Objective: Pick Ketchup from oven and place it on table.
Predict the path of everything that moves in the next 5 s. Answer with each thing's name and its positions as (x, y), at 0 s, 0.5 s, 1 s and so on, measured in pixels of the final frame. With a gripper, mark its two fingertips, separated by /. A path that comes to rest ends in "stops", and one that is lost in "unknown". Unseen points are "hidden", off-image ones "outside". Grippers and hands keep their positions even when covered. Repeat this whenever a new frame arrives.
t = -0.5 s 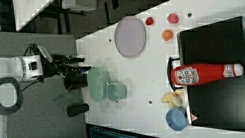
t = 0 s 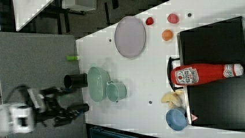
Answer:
red plush ketchup bottle: (205, 73) (205, 73) (205, 73) (205, 74) (210, 83) (211, 85) (207, 83) (165, 69) (118, 56) (107, 61) (116, 66)
black robot gripper: (75, 90)/(87, 109) (110, 82)/(121, 104) (145, 75)/(154, 99) (177, 68)/(185, 95) (191, 73)/(196, 96) (195, 72)/(198, 94) (191, 67)/(192, 90) (151, 57)/(156, 79) (107, 49)/(117, 68) (99, 58)/(110, 71) (107, 64)/(117, 75)

